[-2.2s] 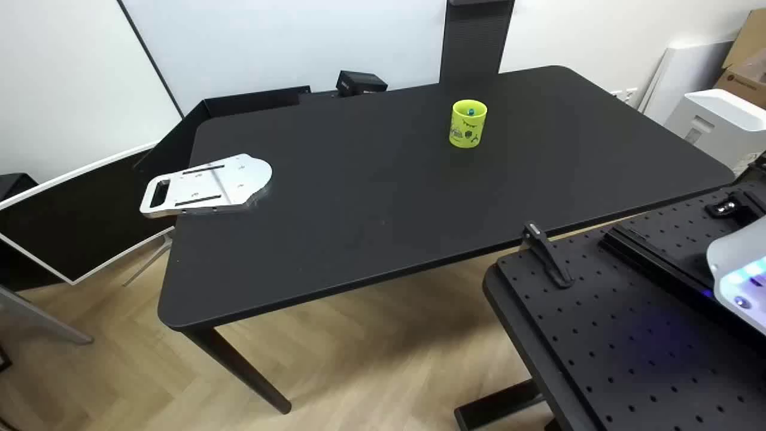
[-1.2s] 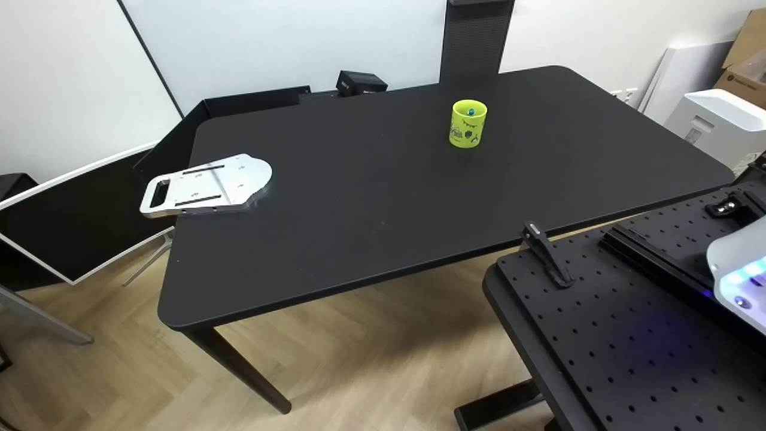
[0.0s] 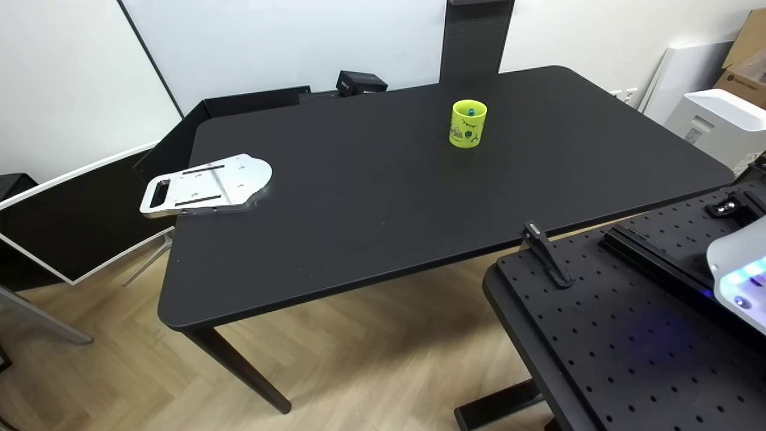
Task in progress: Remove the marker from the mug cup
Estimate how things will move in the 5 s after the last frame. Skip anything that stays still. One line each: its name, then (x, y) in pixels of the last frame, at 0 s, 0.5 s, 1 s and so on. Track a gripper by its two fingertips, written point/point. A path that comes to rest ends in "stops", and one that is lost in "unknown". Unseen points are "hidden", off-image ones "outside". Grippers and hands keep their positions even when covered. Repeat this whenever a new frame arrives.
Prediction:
gripper: outside outside outside outside outside outside outside outside outside outside outside/(504, 2)

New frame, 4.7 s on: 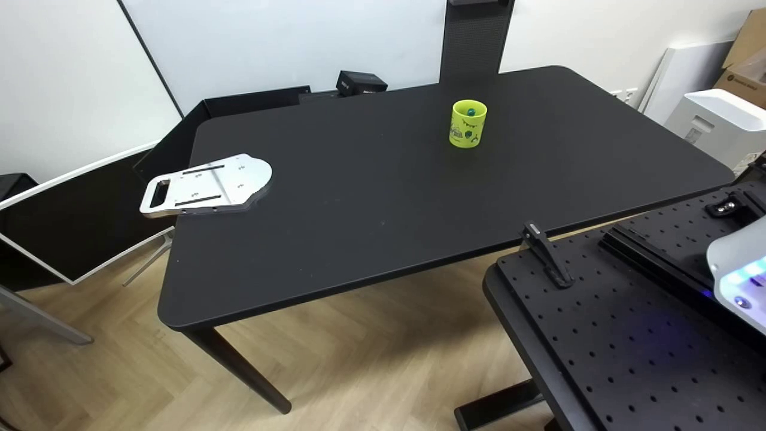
gripper: outside/(504, 2) outside/(504, 2) (517, 8)/(492, 27) (501, 38)/(480, 58) (498, 64)/(480, 84) (498, 64)/(480, 84) (498, 74)/(481, 94) (491, 84)/(476, 105) (498, 95)/(488, 118) (495, 96)/(486, 119) (483, 99)/(476, 123)

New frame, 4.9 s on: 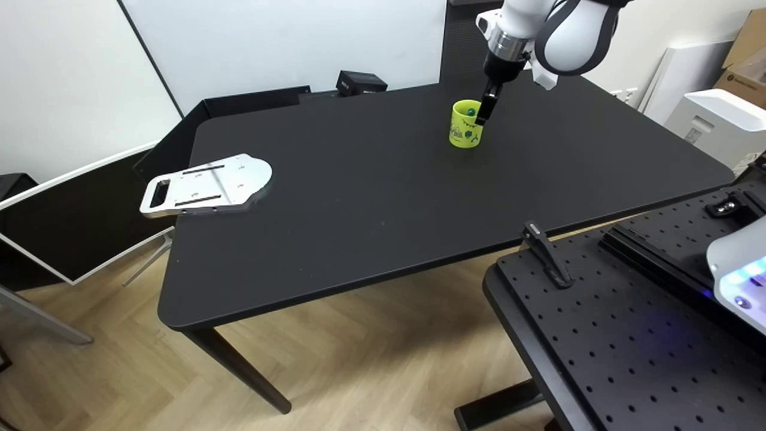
green-capped marker: (468, 126) (468, 126) (468, 126) (468, 124) (470, 120) (472, 105) (477, 87) (496, 82) (519, 100) (541, 126) (554, 143)
gripper: (486, 97)/(478, 122) (475, 103)/(469, 124) (470, 109)/(468, 117) (470, 106)/(468, 113) (475, 102)/(472, 109) (474, 86)/(470, 91) (477, 66)/(472, 71) (496, 59)/(490, 64) (522, 74)/(516, 77) (543, 106)/(536, 109) (554, 130)/(548, 131)

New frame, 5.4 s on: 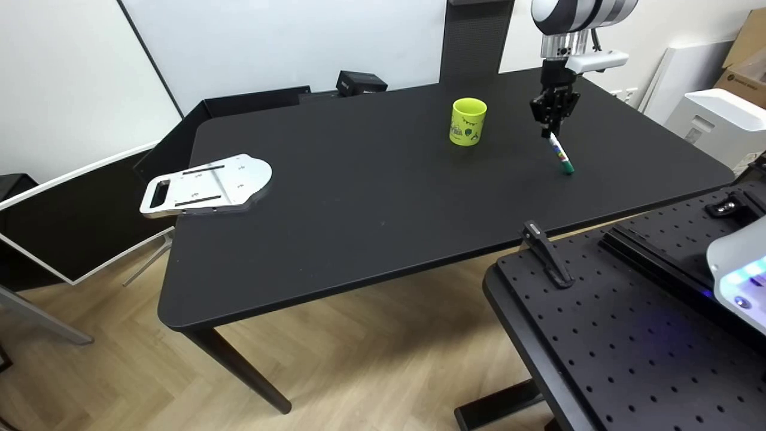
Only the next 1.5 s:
gripper: (553, 135)/(546, 137) (545, 137)/(538, 140) (550, 127)/(531, 136) (552, 125)/(529, 136)

